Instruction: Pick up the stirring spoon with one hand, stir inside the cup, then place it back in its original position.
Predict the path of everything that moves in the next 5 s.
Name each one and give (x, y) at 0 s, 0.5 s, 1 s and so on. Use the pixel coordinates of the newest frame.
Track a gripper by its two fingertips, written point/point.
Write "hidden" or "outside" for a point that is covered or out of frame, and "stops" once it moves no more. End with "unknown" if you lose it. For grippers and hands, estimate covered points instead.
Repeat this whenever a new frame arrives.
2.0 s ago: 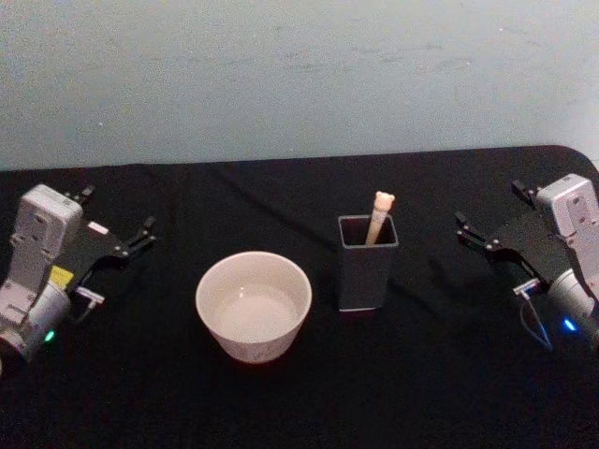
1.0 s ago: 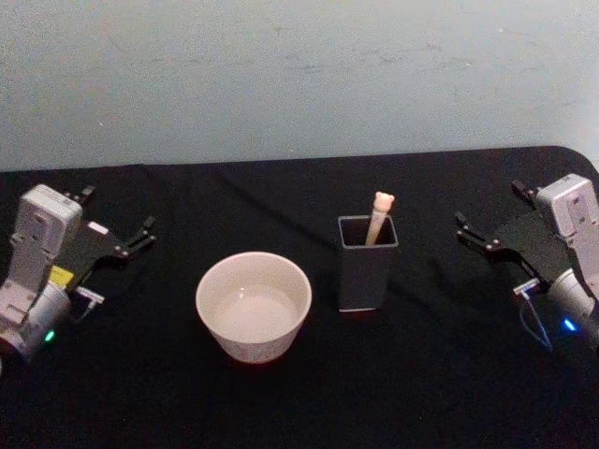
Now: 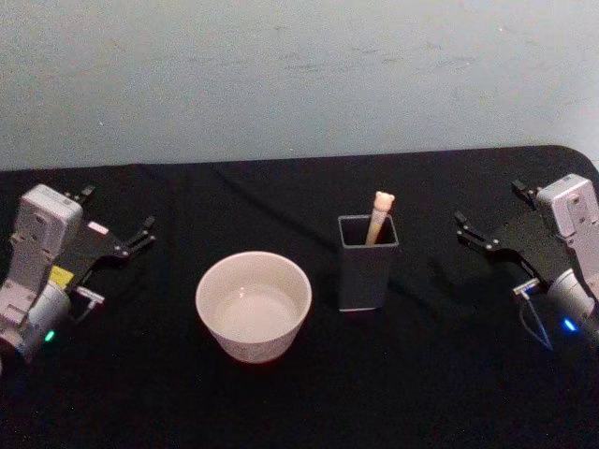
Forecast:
metal spoon with beige bear handle: (371, 244) (371, 244) (371, 244) (371, 244) (371, 244) (371, 244) (371, 244) (369, 245) (368, 245) (369, 225) (382, 174)
robot's right gripper: (463, 217)/(516, 187) (459, 210)/(512, 181) (427, 212)/(471, 182) (387, 230)/(421, 198) (367, 225)/(399, 193) (360, 223)/(392, 190) (362, 220)/(390, 191) (370, 212)/(383, 198) (375, 209)/(382, 202) (378, 187)/(385, 179) (402, 127)/(411, 117)

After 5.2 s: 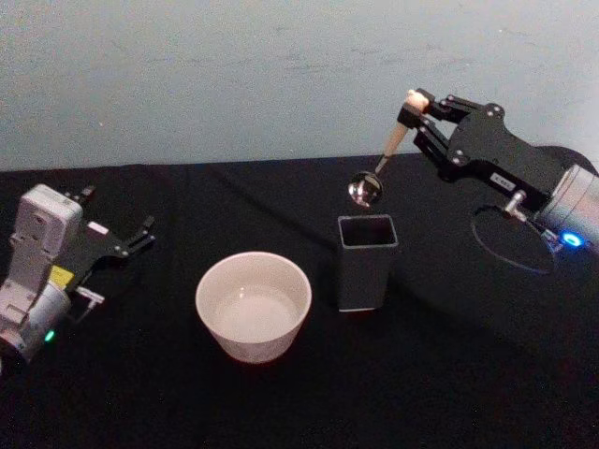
metal spoon with beige bear handle: (388, 152) (335, 162) (300, 208) (265, 254) (255, 266) (267, 265) (259, 275) (245, 288) (258, 276) (271, 265) (256, 282)
robot's right gripper: (408, 109)/(417, 99) (347, 124)/(355, 113) (292, 174)/(299, 162) (265, 223)/(271, 210) (252, 238)/(258, 226) (261, 238)/(267, 226) (277, 254)/(283, 241) (243, 270)/(248, 257) (254, 234)/(260, 222) (274, 236)/(281, 224) (258, 267)/(264, 254)

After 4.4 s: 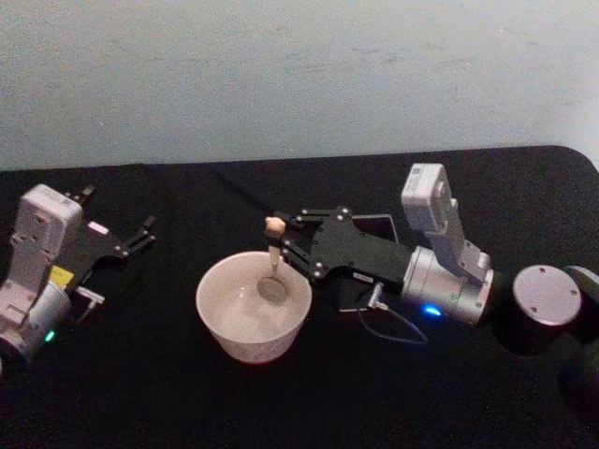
metal spoon with beige bear handle: (274, 262) (259, 279) (255, 279) (269, 261) (276, 277) (261, 287) (251, 269) (267, 258) (274, 277) (270, 290) (272, 269)
robot's right gripper: (271, 233)/(278, 221) (266, 265)/(272, 252) (244, 244)/(250, 231) (264, 230)/(271, 219) (281, 242)/(287, 230) (253, 268)/(259, 255) (246, 231)/(253, 219) (264, 226)/(271, 215) (280, 243)/(287, 231) (250, 274)/(255, 261) (251, 234)/(258, 222)

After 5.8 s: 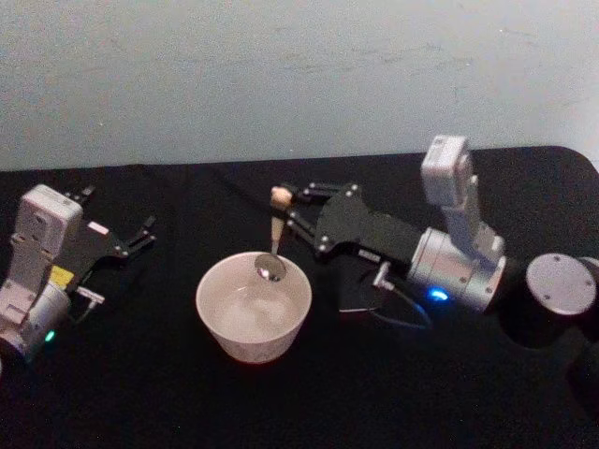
metal spoon with beige bear handle: (276, 236) (317, 216) (357, 195) (382, 189) (377, 213) (370, 237) (367, 248) (368, 249) (372, 246) stops
robot's right gripper: (277, 204)/(284, 193) (327, 140)/(336, 128) (385, 133)/(394, 120) (395, 156)/(403, 144) (385, 177)/(392, 166) (374, 200)/(382, 190) (370, 217)/(378, 208) (369, 219)/(379, 208) (359, 227)/(385, 198) (355, 232)/(391, 193) (393, 141)/(442, 106)

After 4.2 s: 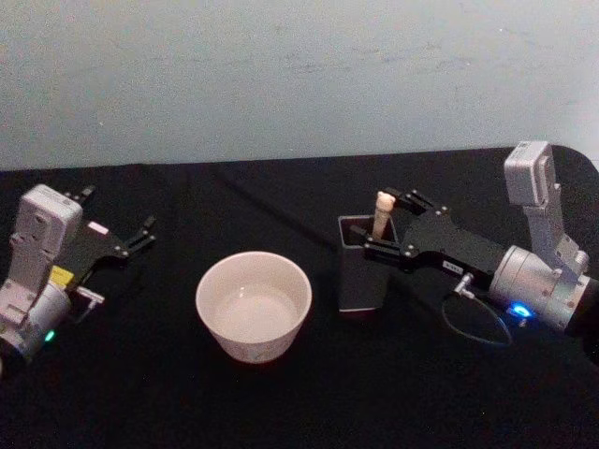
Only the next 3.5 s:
robot's right gripper: (356, 231)/(389, 195) (358, 206)/(397, 166) (420, 139)/(474, 112) (418, 196)/(469, 174) (419, 191)/(471, 169) stops

